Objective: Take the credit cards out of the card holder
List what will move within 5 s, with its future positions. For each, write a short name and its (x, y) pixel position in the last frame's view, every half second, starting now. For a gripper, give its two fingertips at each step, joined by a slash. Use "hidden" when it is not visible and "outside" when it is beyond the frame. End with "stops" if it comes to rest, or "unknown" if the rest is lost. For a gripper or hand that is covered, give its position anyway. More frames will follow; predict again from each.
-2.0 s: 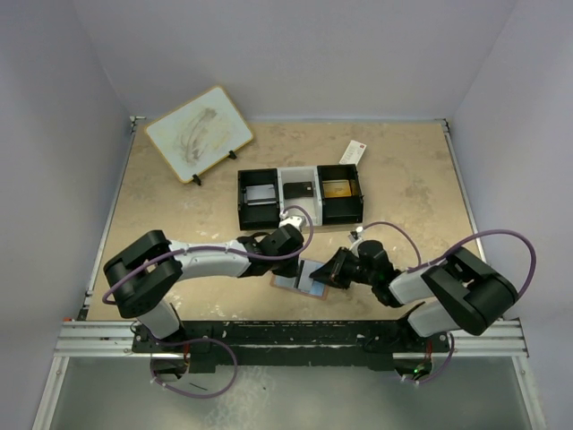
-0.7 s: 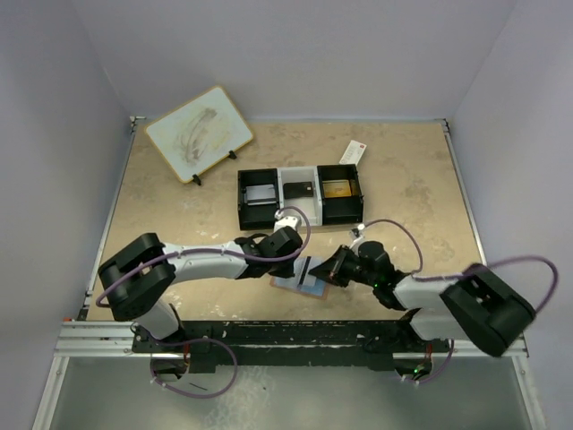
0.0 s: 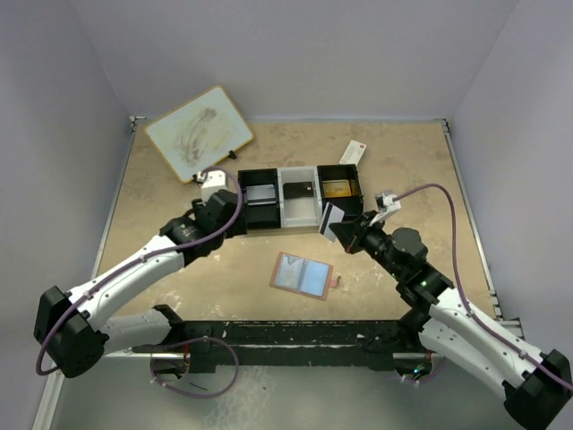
silver card with black stripe: (331, 221) (304, 211) (277, 201) (260, 194) hidden hidden (264, 195) stops
robot's left gripper: (216, 224)/(240, 221) (171, 225)/(196, 217) (159, 221)/(185, 212) stops
robot's right gripper: (330, 224)/(330, 224) (290, 201)/(290, 201) (260, 191)/(260, 191) (262, 189)/(262, 189) (265, 189)/(265, 189) (265, 194)/(265, 189) (263, 185)/(268, 174) (273, 247)/(295, 243) (279, 269)/(301, 269) stops

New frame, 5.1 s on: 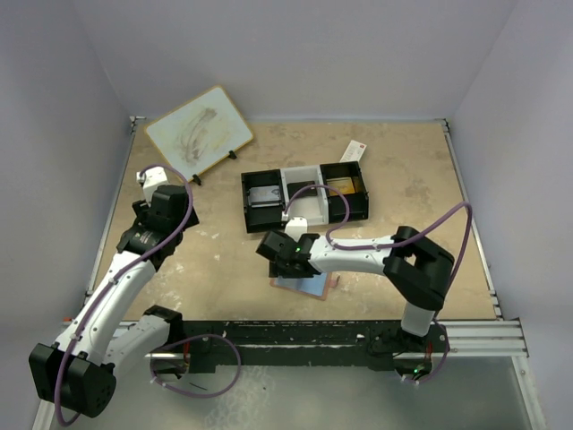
robot's left gripper: (159, 222)/(186, 212) (165, 221)/(191, 213) (220, 237)/(240, 232) (248, 258)/(265, 256) (251, 259)/(266, 257) (232, 250)/(246, 247) (226, 251)/(238, 247) (259, 264)/(270, 263) (269, 274)/(277, 274) (274, 275)/(279, 275) (279, 271)/(286, 271)
robot's right gripper: (279, 270)/(300, 270) (282, 270)/(299, 270) (277, 267)/(291, 269) (276, 267)/(291, 269) (274, 265)/(288, 267) (266, 264)/(289, 266) (272, 266)/(288, 267) (273, 265)/(287, 268) (273, 265)/(286, 268) (273, 265)/(286, 268) (281, 255)/(302, 260)

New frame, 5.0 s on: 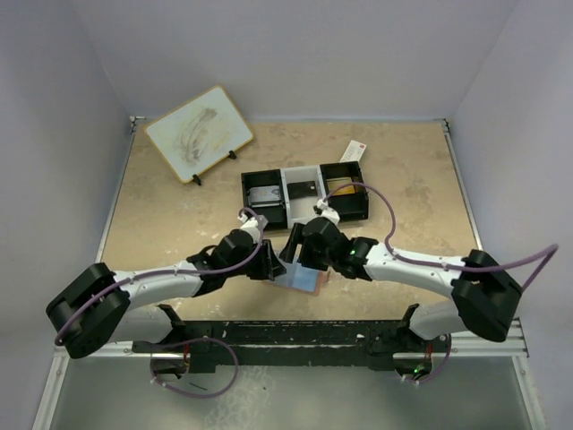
silver card with black stripe: hidden hidden (300, 275) (300, 275) (298, 274) (296, 273) (295, 272) (294, 272) (292, 272) stops
robot's left gripper: (279, 271)/(286, 271) (301, 280)/(312, 283) (278, 257)/(292, 259) (274, 269)/(290, 270) (288, 268)/(301, 268) (290, 272)/(299, 270) (295, 272)/(295, 272) (293, 272)/(294, 272) (288, 274)/(290, 274) stops
robot's right gripper: (282, 255)/(303, 260) (315, 247)/(337, 257) (303, 260)/(313, 264) (298, 265)/(304, 267) (305, 272)/(308, 274) stops

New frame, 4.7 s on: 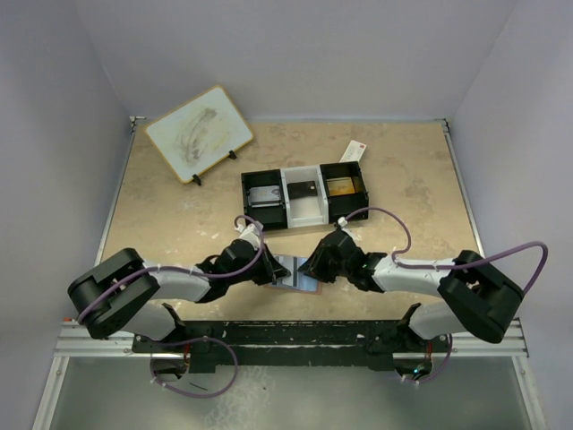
robot's right gripper: (300, 270)/(305, 272) (300, 270)/(306, 272) (300, 269)/(305, 272) (300, 265)/(309, 268) (291, 270)/(298, 273) (289, 277)/(295, 281) (292, 279)/(296, 283) (289, 279)/(292, 284) (288, 274)/(290, 279) (290, 271)/(293, 276) (289, 271)/(291, 274)

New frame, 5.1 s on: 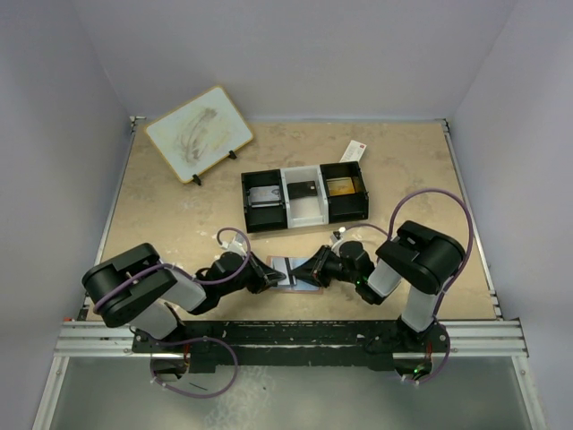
silver card with black stripe: (284, 272) (286, 272) (290, 273) (294, 273) (298, 273) (298, 273) (300, 268) (302, 265) (305, 260) (302, 231) (273, 194)
robot's left gripper: (285, 277)/(286, 276) (285, 279)/(288, 276) (284, 277)/(290, 273) (282, 275)/(289, 271) (291, 271)/(292, 271) (290, 272)/(292, 272) (283, 271)/(287, 270) (257, 257)/(270, 255) (224, 244)/(248, 239) (186, 229)/(212, 221) (153, 223)/(178, 211)
robot's right gripper: (290, 272)/(291, 273) (293, 273)/(293, 273) (297, 273)/(297, 273) (305, 278)/(305, 278) (304, 277)/(304, 277) (303, 273)/(303, 273) (305, 266)/(305, 266) (302, 260)/(302, 260) (309, 258)/(309, 258) (305, 230)/(305, 230) (277, 194)/(277, 194)

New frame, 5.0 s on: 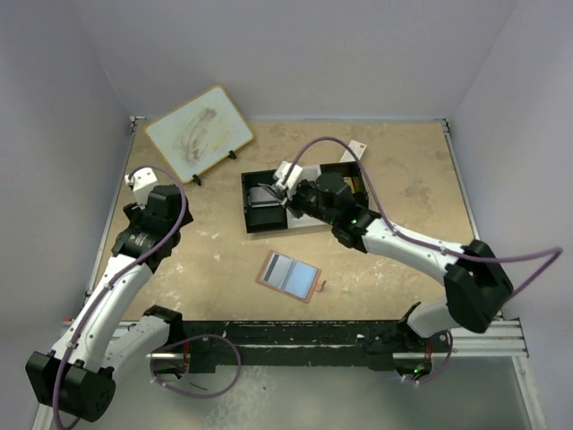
robot's right gripper: (275, 193)/(275, 193) (265, 192)/(265, 192) (264, 191)/(264, 191) (263, 190)/(263, 189) (265, 197)/(264, 189) (258, 193)/(259, 189) (258, 203)/(258, 203) (264, 210)/(264, 210) (266, 203)/(266, 203) (269, 198)/(269, 198) (268, 197)/(271, 197)

